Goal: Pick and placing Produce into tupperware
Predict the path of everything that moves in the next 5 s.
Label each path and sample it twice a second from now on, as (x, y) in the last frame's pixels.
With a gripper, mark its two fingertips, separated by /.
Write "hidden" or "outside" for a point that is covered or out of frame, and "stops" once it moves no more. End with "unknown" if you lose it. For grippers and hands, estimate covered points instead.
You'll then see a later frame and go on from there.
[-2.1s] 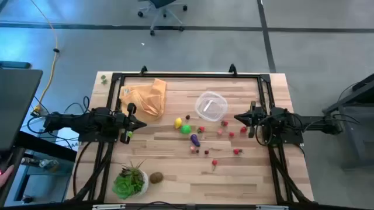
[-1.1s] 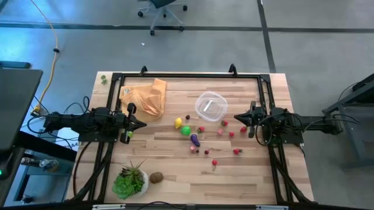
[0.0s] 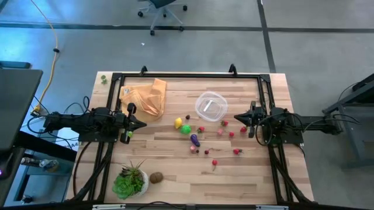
robot's left gripper: (147, 125)/(147, 125) (147, 125)/(147, 125) (147, 125)/(147, 125) (147, 123)/(147, 123) (147, 120)/(147, 120) (135, 116)/(135, 116) (141, 106)/(141, 106) (155, 107)/(155, 107) (161, 107)/(161, 108) stops
robot's right gripper: (234, 117)/(234, 117) (234, 117)/(234, 117) (234, 117)/(234, 117) (234, 117)/(234, 117) (235, 113)/(235, 113) (246, 111)/(246, 111) (244, 100)/(244, 100) (230, 101)/(230, 101) (212, 105)/(212, 105) (203, 117)/(203, 117) (199, 129)/(199, 129)

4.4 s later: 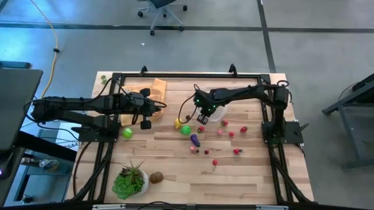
clear plastic tupperware: (212, 106) (209, 108) (207, 109) (207, 108) (206, 106) stops
red strawberry: (200, 130) (200, 133) (200, 137) stops
robot's left gripper: (160, 109)/(160, 109) (160, 109)/(160, 109) (161, 109)/(161, 109) (161, 109)/(161, 109) (161, 108)/(161, 108) (161, 107)/(161, 107) (161, 107)/(161, 107) (161, 107)/(161, 107) (161, 112)/(161, 112) (157, 108)/(157, 108) (152, 98)/(152, 98)
robot's right gripper: (204, 115)/(204, 115) (199, 128)/(199, 128) (201, 118)/(201, 118) (198, 110)/(198, 110) (193, 105)/(193, 105) (192, 100)/(192, 100) (202, 98)/(202, 98) (229, 113)/(229, 113) (242, 120)/(242, 120) (243, 117)/(243, 117) (243, 117)/(243, 117)

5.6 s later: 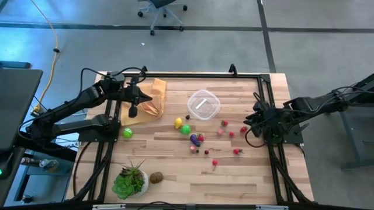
robot's right gripper: (244, 122)/(246, 118) (252, 117)/(257, 115) (248, 127)/(253, 127) (241, 132)/(246, 132) (243, 130)/(248, 131) (243, 127)/(248, 128) (242, 128)/(247, 130) (241, 128)/(246, 130) (241, 127)/(249, 130) (241, 127)/(249, 130) (241, 127)/(246, 129)

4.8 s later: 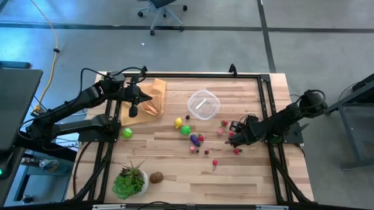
robot's right gripper: (240, 127)/(247, 130) (241, 127)/(245, 129) (237, 124)/(241, 124) (216, 104)/(221, 102) (205, 96)/(208, 94) (204, 101)/(207, 98) (206, 102)/(209, 99) (205, 103)/(209, 99) (217, 98)/(222, 93) (229, 114)/(235, 111) (223, 118)/(227, 113)

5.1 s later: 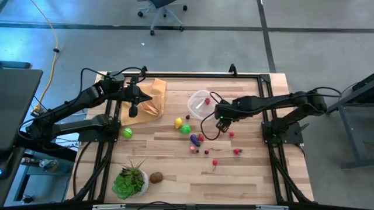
robot's right gripper: (223, 119)/(227, 114) (226, 123)/(230, 119) (223, 123)/(230, 118) (221, 125)/(228, 120) (220, 125)/(227, 120) (221, 125)/(227, 120) (223, 125)/(228, 121) (224, 124)/(227, 122) (224, 124)/(227, 122) (222, 121)/(225, 119) (212, 107)/(215, 105)

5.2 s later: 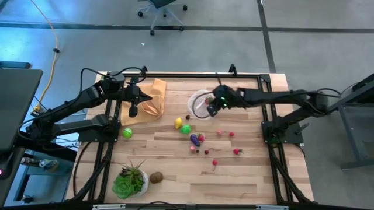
robot's right gripper: (209, 103)/(213, 101) (206, 107)/(209, 104) (206, 109)/(210, 105) (206, 108)/(210, 103) (217, 121)/(222, 116) (218, 131)/(223, 127) (218, 134)/(223, 128) (217, 136)/(223, 130) (218, 135)/(222, 130) (218, 134)/(220, 131) (214, 129)/(217, 127)

